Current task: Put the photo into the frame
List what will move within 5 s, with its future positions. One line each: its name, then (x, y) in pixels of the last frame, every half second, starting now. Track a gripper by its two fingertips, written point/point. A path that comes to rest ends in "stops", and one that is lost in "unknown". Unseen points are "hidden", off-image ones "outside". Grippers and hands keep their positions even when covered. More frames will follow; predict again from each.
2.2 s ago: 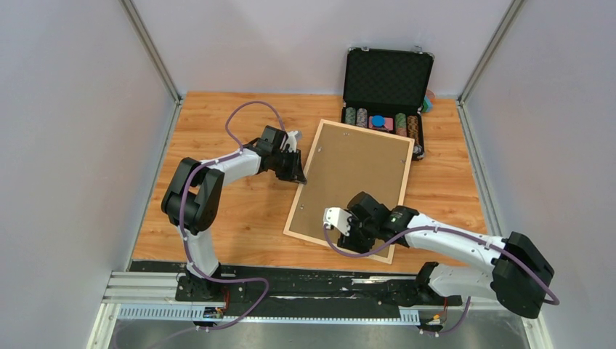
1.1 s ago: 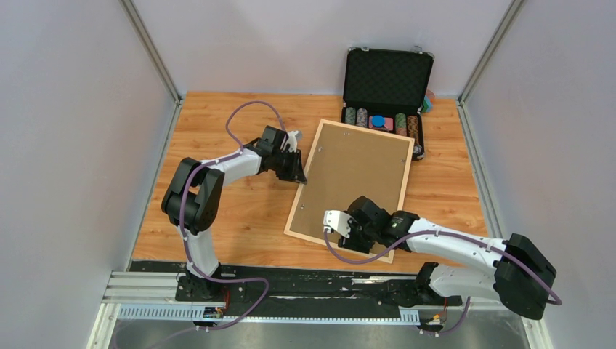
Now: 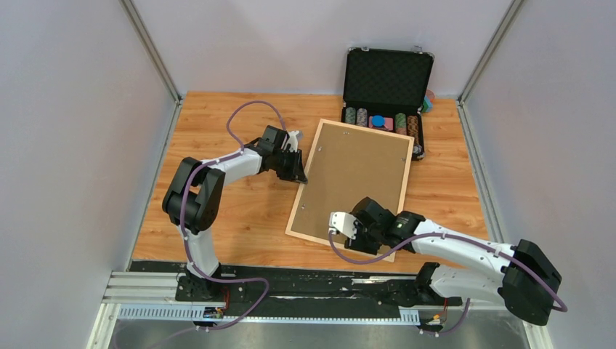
robot's right gripper: (361, 246)/(364, 231) (355, 244)/(358, 229) (356, 250)/(358, 234) (357, 250)/(360, 235) (357, 248)/(359, 234) (357, 248)/(359, 233) (357, 245)/(359, 231) (362, 237)/(365, 223) (366, 226)/(371, 213) (382, 170)/(398, 162) (381, 163)/(397, 157)

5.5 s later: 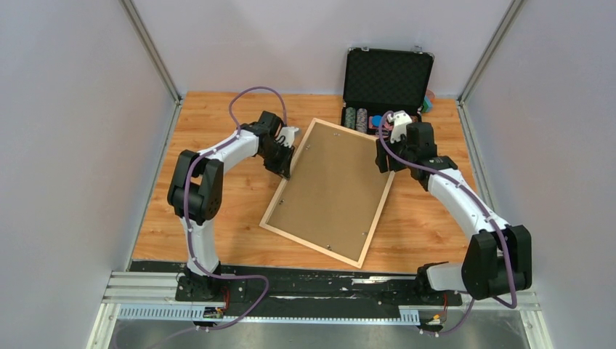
robot's left gripper: (286, 177)/(289, 178) (283, 176)/(297, 179) (285, 165)/(303, 169) (285, 162)/(303, 165) (285, 159)/(303, 163) (290, 147)/(307, 151) (298, 147)/(311, 152) (302, 147)/(310, 149) (305, 145)/(308, 146) (303, 144)/(310, 146) (292, 154)/(306, 159)
robot's right gripper: (376, 161)/(392, 157) (378, 162)/(394, 157) (395, 173)/(413, 176) (384, 184)/(395, 189) (384, 183)/(388, 185) stops

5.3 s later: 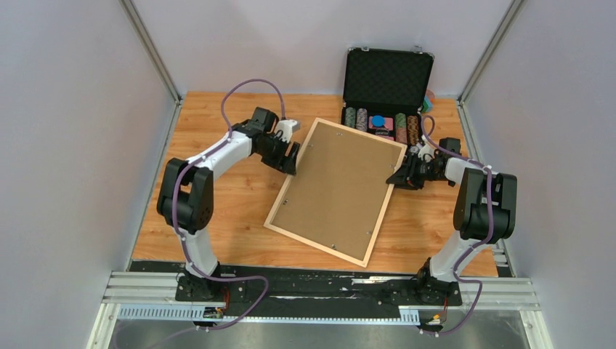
robot's left gripper: (282, 167)/(296, 174) (276, 192)/(289, 201) (278, 194)/(289, 202) (278, 197)/(287, 203) (280, 197)/(284, 200) (277, 192)/(289, 201) (280, 186)/(290, 193) (280, 188)/(290, 194) (278, 189)/(287, 196) (276, 186)/(289, 196) (276, 179)/(290, 189)

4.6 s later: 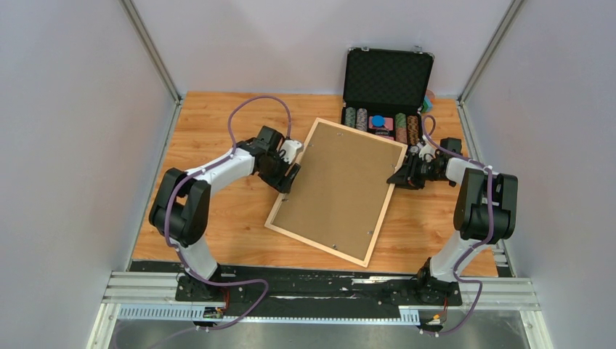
wooden picture frame: (339, 186) (339, 186) (339, 186) (339, 186) (339, 186) (339, 186) (339, 186) (337, 186) (323, 185) (310, 185) (303, 187)
robot's left gripper: (276, 182)/(289, 192) (275, 182)/(288, 193) (272, 192)/(283, 203) (275, 194)/(285, 204) (278, 194)/(285, 202) (276, 193)/(286, 202) (274, 179)/(288, 191) (267, 162)/(283, 170) (260, 160)/(277, 168) (251, 161)/(268, 169) (247, 161)/(265, 169)
robot's right gripper: (388, 181)/(392, 183) (388, 180)/(392, 182) (389, 180)/(392, 182) (389, 180)/(392, 182) (389, 180)/(392, 182) (389, 180)/(392, 182) (388, 178)/(391, 181) (382, 163)/(386, 165) (359, 156)/(363, 157) (343, 152)/(346, 150) (335, 154)/(338, 152)

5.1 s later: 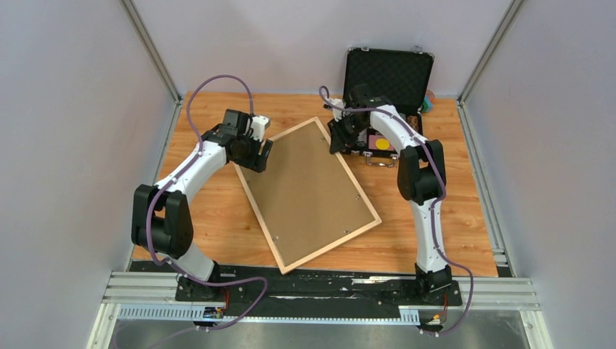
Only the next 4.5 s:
wooden picture frame: (302, 188) (298, 193) (298, 193) (299, 193) (306, 192) (318, 196) stops
robot's left gripper: (247, 161)/(264, 168) (245, 161)/(263, 168) (239, 167)/(257, 172) (240, 166)/(258, 171) (240, 165)/(257, 170) (244, 167)/(261, 172) (252, 171)/(268, 178) (253, 177)/(267, 183) (256, 178)/(266, 183) (258, 179)/(264, 182)
robot's right gripper: (332, 153)/(335, 150) (324, 151)/(328, 146) (327, 159)/(334, 151) (339, 176)/(342, 173) (345, 172)/(347, 169) (351, 168)/(352, 165) stops

